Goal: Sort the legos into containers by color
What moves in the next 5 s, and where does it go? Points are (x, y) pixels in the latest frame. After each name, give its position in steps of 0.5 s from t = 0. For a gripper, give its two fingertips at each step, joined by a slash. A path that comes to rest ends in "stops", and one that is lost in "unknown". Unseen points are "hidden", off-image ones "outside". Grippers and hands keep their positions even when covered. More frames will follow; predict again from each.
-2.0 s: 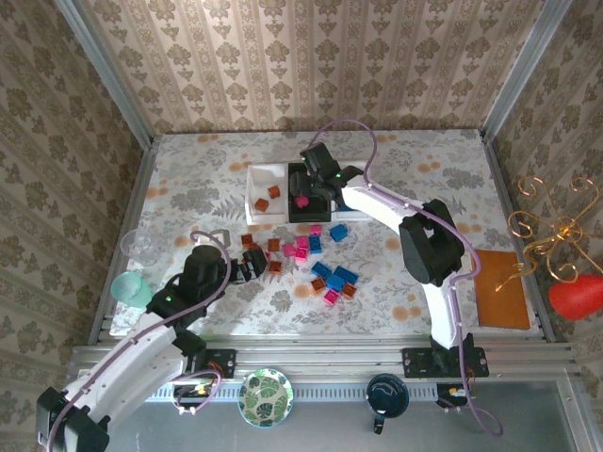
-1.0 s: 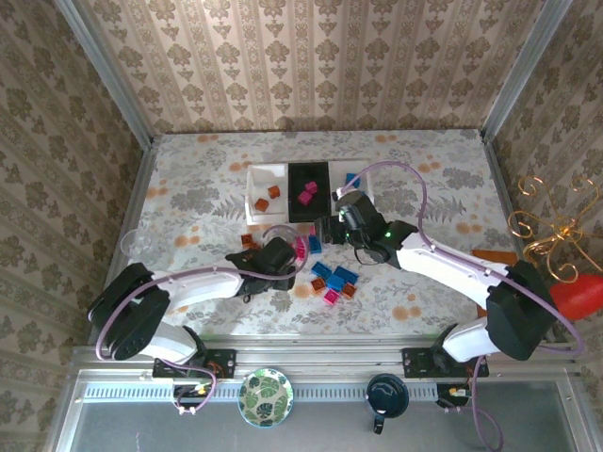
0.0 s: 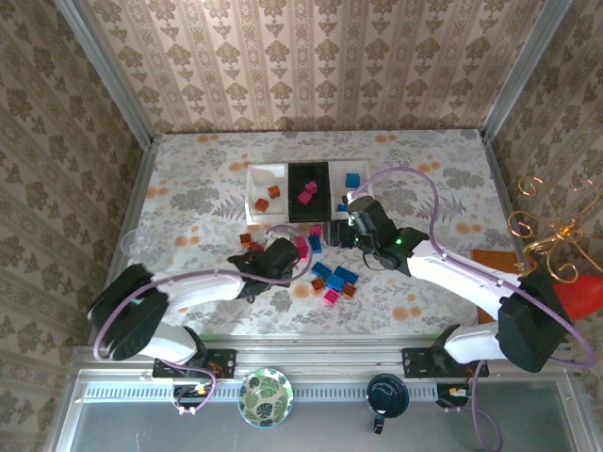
robot's left gripper: (274, 263)/(285, 265) (254, 201)/(264, 199) (258, 182)/(276, 179) (261, 189)/(291, 187) (264, 249)/(294, 251) (257, 258)/(287, 257) (252, 260)/(282, 258) stops
robot's right gripper: (328, 227)/(349, 224) (332, 233)/(353, 230) (339, 234)/(360, 232) (342, 240)/(363, 238) (335, 262)/(355, 258) (314, 259)/(333, 254) (310, 252)/(327, 248) (317, 243)/(329, 242) (326, 250)/(336, 249) (315, 246)/(334, 243) (323, 244)/(332, 242)

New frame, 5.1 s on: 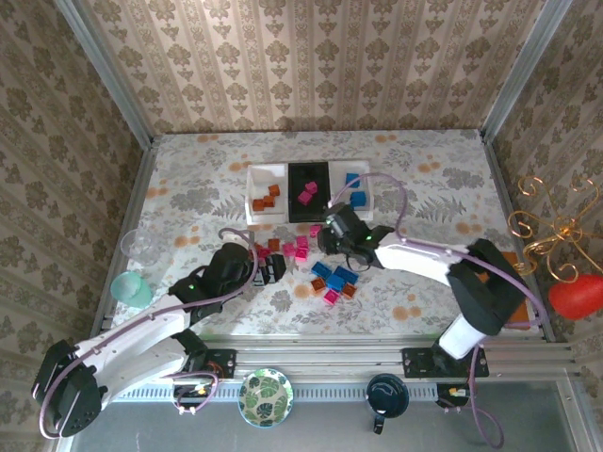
robot's left gripper: (250, 261)/(280, 259) (248, 262)/(278, 260) (242, 259)/(270, 255) (236, 270)/(260, 268) (235, 264)/(256, 262) (243, 256)/(255, 256) (255, 230)/(267, 230) (258, 185)/(273, 182) (251, 185)/(283, 181) (240, 241)/(271, 238) (234, 248)/(265, 244)
robot's right gripper: (324, 238)/(333, 236) (344, 180)/(354, 181) (341, 180)/(361, 182) (343, 202)/(362, 204) (343, 200)/(363, 202) (343, 201)/(363, 203) (347, 213)/(366, 215) (341, 235)/(360, 235) (313, 250)/(333, 247) (292, 248)/(311, 245) (300, 253)/(315, 251)

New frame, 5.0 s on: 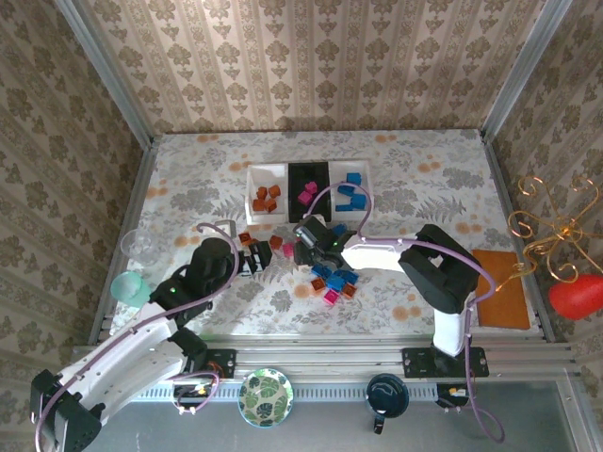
orange lego brick: (245, 237) (245, 237) (245, 237) (245, 237) (245, 237) (245, 237) hidden hidden hidden (268, 194) hidden
robot's left gripper: (234, 248)/(265, 244) (234, 249)/(265, 245) (233, 254)/(264, 249) (232, 257)/(263, 253) (231, 260)/(262, 254) (232, 253)/(253, 245) (235, 235)/(252, 228) (236, 241)/(245, 237) (232, 221)/(242, 218) (257, 181)/(270, 178) (262, 183)/(289, 180)
robot's right gripper: (300, 253)/(316, 251) (304, 253)/(314, 251) (306, 210)/(315, 209) (299, 188)/(316, 187) (301, 195)/(321, 194) (310, 226)/(329, 224) (314, 227)/(334, 225) (317, 224)/(337, 222) (321, 227)/(341, 226) (326, 233)/(346, 232) (328, 236)/(349, 235)

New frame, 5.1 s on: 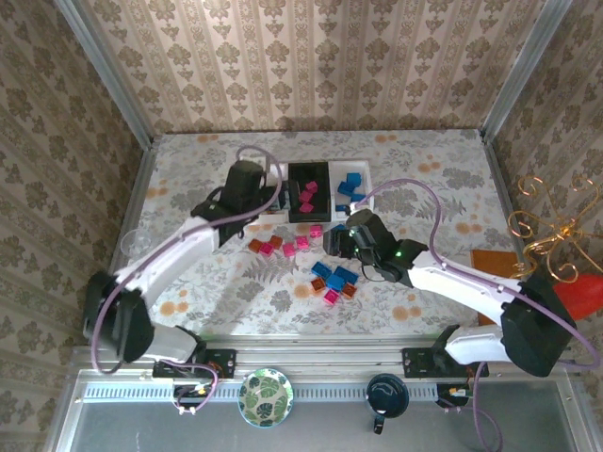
pink lego brick: (289, 250) (289, 250) (289, 250) hidden hidden hidden hidden hidden hidden (301, 192) (301, 192)
robot's left gripper: (260, 189)/(292, 187) (244, 248)/(274, 245) (230, 262)/(260, 256) (227, 266)/(256, 259) (223, 266)/(253, 258) (223, 266)/(253, 258) (223, 268)/(253, 260) (224, 268)/(253, 260) (225, 267)/(254, 259) (231, 257)/(254, 251) (249, 242)/(264, 239)
robot's right gripper: (328, 237)/(348, 236) (309, 260)/(328, 254) (283, 258)/(299, 252) (274, 250)/(288, 243) (278, 269)/(292, 262) (285, 272)/(303, 262) (290, 270)/(303, 263) (295, 238)/(304, 234) (301, 185)/(311, 183) (301, 193)/(321, 190) (312, 218)/(332, 215)

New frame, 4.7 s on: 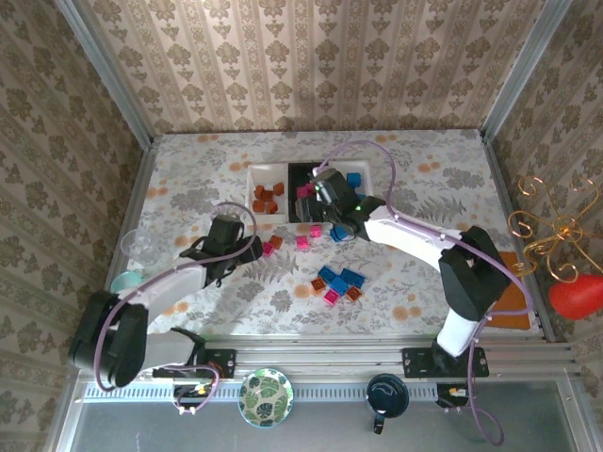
orange lego brick: hidden hidden (251, 247) hidden hidden hidden hidden hidden hidden hidden (256, 197)
robot's left gripper: (238, 250)/(256, 245) (244, 242)/(259, 238) (238, 247)/(247, 244) (228, 267)/(253, 261) (225, 270)/(248, 268) (231, 262)/(249, 261) (245, 240)/(257, 239) (257, 194)/(270, 192) (257, 187)/(289, 184) (241, 241)/(271, 237) (232, 256)/(261, 250)
robot's right gripper: (304, 205)/(324, 201) (313, 220)/(333, 217) (314, 216)/(334, 213) (316, 218)/(336, 215) (318, 220)/(338, 217) (318, 219)/(339, 216) (320, 223)/(340, 220) (324, 234)/(344, 231) (321, 251)/(341, 247) (296, 251)/(314, 246) (296, 245)/(309, 242)

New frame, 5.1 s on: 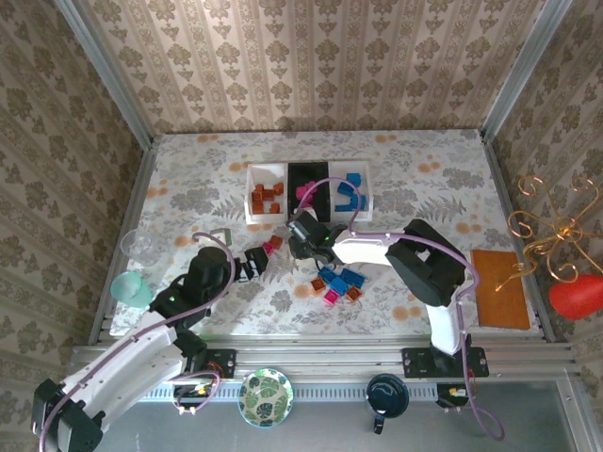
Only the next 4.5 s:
robot's left gripper: (231, 256)/(261, 250) (229, 261)/(259, 255) (232, 263)/(261, 258) (237, 265)/(266, 260) (237, 269)/(267, 264) (238, 268)/(267, 263) (237, 268)/(266, 263) (237, 271)/(266, 265) (236, 271)/(265, 265) (245, 272)/(274, 269)
robot's right gripper: (297, 244)/(307, 242) (304, 208)/(312, 207) (298, 188)/(317, 187) (328, 237)/(350, 235) (347, 274)/(369, 270) (354, 271)/(373, 270) (358, 256)/(387, 256) (344, 260)/(374, 255) (347, 261)/(370, 258) (340, 232)/(362, 229)

